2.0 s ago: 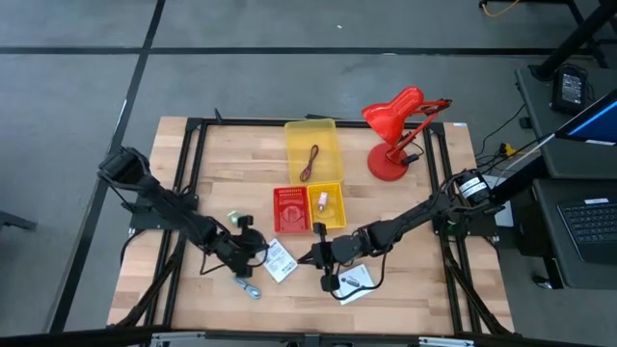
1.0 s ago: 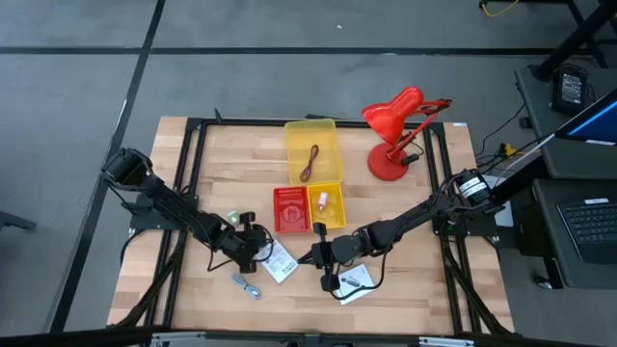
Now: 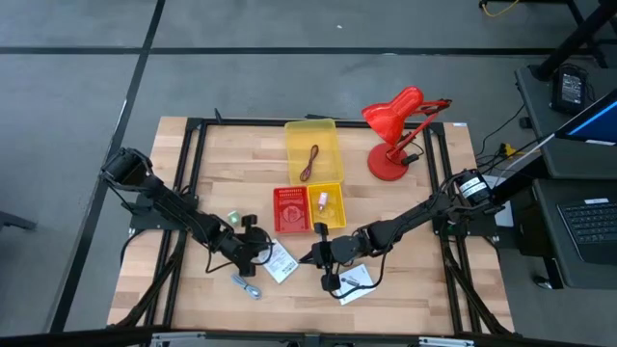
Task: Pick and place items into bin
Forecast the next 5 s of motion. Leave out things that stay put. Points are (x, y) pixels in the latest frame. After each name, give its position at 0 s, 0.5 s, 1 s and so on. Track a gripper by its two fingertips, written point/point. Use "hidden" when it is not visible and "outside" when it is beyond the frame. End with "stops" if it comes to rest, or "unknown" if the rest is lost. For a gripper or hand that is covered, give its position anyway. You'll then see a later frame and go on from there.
robot's left gripper: (268, 248)/(268, 248) (266, 247)/(266, 247) (266, 247)/(266, 247) (266, 248)/(266, 248) (269, 249)/(269, 250) (271, 252)/(271, 252) (273, 268)/(273, 268) (273, 271)/(273, 271) (271, 272)/(271, 273) stops

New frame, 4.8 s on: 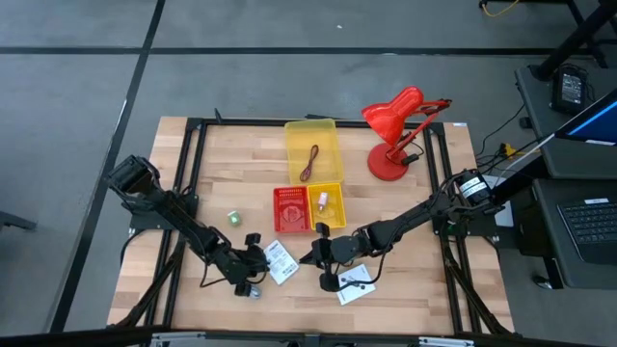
robot's right gripper: (301, 262)/(301, 262) (301, 262)/(301, 262) (301, 264)/(302, 260) (302, 267)/(305, 259) (300, 267)/(304, 260) (299, 268)/(304, 261) (290, 273)/(294, 266) (290, 270)/(294, 262) (294, 268)/(298, 261) stops

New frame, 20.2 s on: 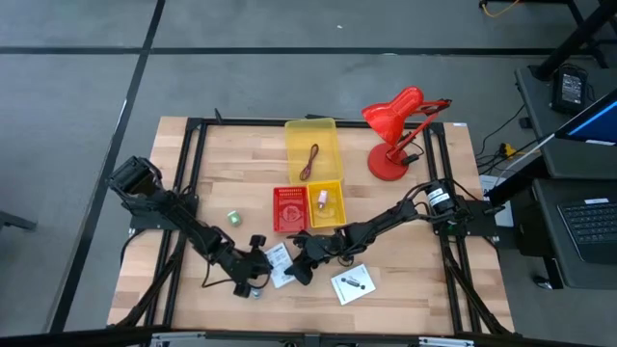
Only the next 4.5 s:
white printed packet: (280, 265) (279, 266) (278, 270) (280, 268) (289, 244) (286, 211) (285, 201) stops
robot's left gripper: (270, 272)/(270, 272) (271, 275)/(271, 275) (258, 278)/(258, 278) (257, 275)/(257, 275) (260, 259)/(260, 260) (257, 238)/(257, 239) (257, 228)/(257, 228) (259, 223)/(259, 223) stops
robot's right gripper: (288, 275)/(291, 269) (290, 273)/(290, 273) (289, 276)/(289, 275) (292, 273)/(292, 272) (301, 249)/(301, 248) (297, 220)/(298, 219) (294, 204)/(294, 203) (296, 205)/(297, 205) (298, 213)/(299, 212) (298, 212)/(299, 212)

